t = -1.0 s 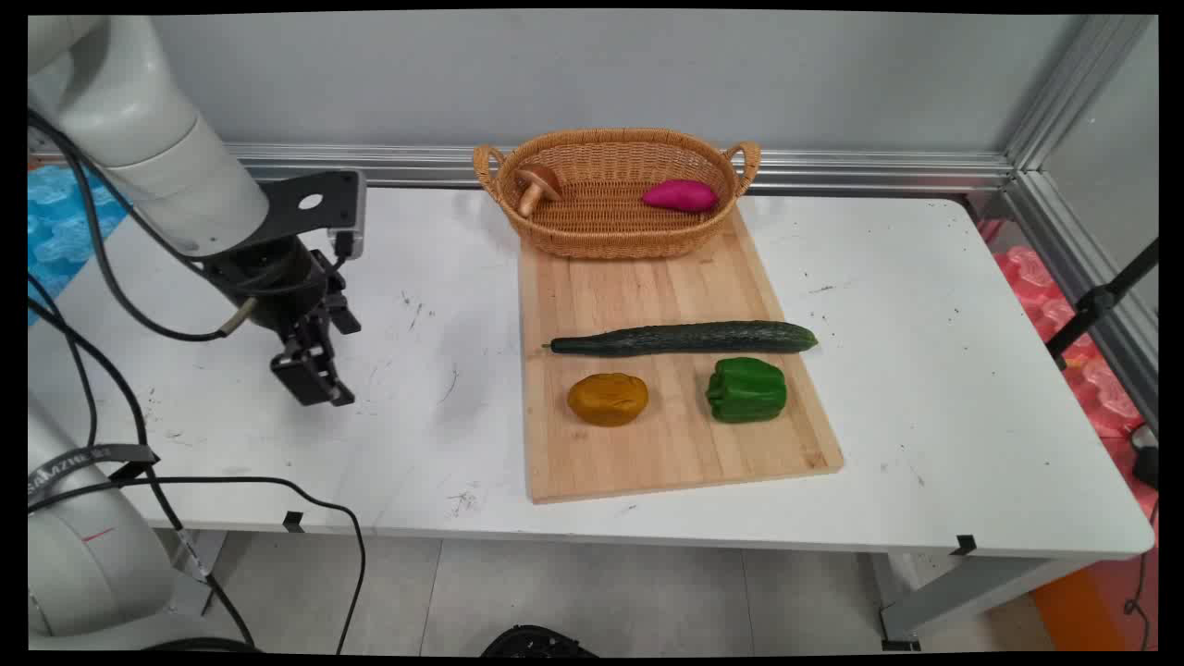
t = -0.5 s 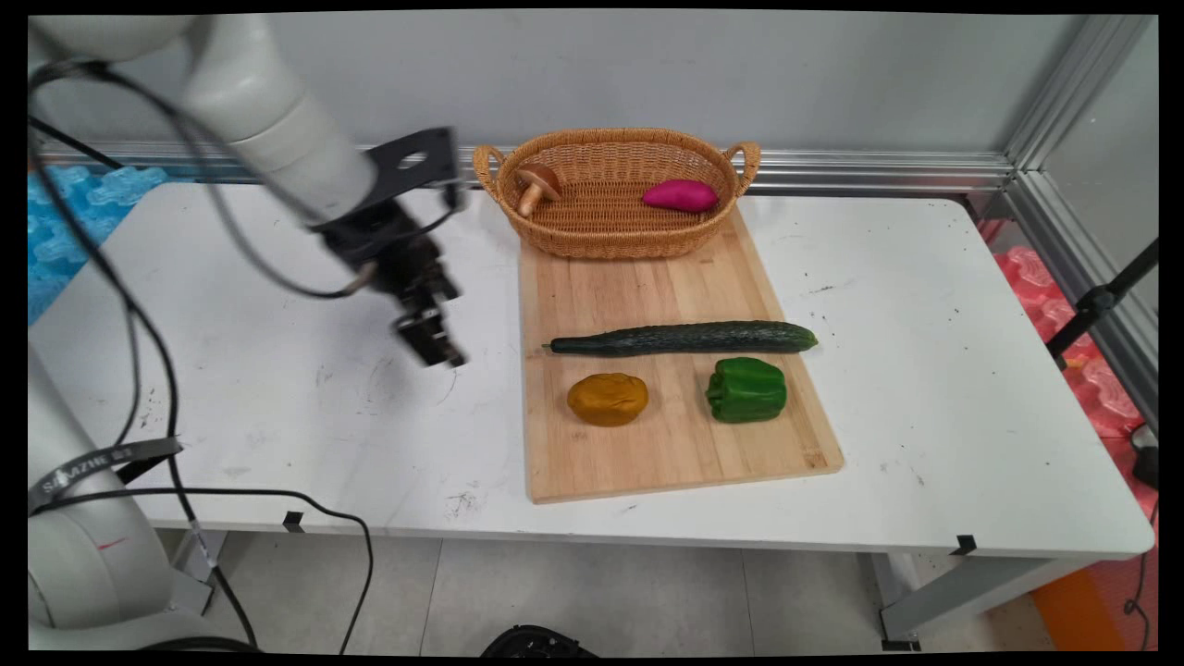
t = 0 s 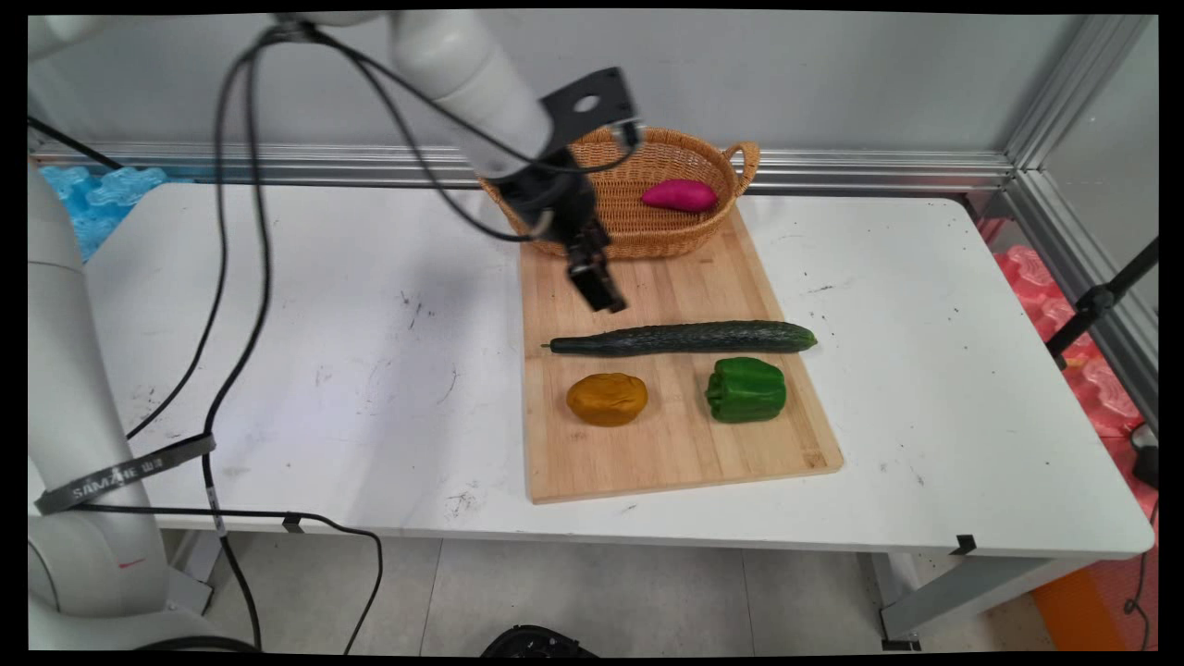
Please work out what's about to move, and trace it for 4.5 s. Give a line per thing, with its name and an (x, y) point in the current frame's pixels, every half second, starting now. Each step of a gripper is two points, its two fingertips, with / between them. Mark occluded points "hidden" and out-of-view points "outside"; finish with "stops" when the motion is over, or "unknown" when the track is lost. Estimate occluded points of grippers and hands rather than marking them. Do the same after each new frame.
long dark green cucumber: (684, 337) (684, 337) (684, 337) (685, 336) (690, 332) (695, 328) (710, 266) (715, 174) (673, 132) (659, 141)
black robot gripper: (616, 309)/(605, 250) (658, 323)/(648, 269) (683, 339)/(674, 291) (685, 354)/(676, 311) (687, 349)/(681, 313) (690, 343)/(685, 314) (707, 281)/(703, 254) (713, 188)/(708, 161) (671, 149)/(668, 121) (659, 154)/(653, 128)

